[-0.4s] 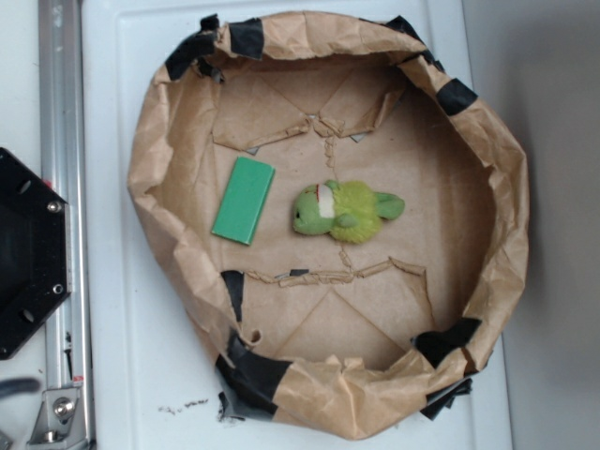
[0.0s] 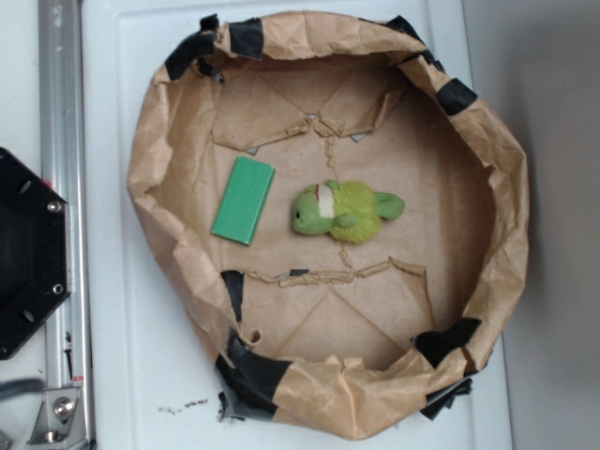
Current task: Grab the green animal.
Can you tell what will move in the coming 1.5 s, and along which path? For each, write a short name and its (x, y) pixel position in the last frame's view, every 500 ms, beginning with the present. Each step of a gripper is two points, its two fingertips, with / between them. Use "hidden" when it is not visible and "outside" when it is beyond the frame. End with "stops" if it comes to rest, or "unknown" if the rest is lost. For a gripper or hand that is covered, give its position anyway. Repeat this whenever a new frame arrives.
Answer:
black robot gripper: outside (292, 261)/(292, 141) (322, 263)/(325, 150) (328, 266)/(353, 158)

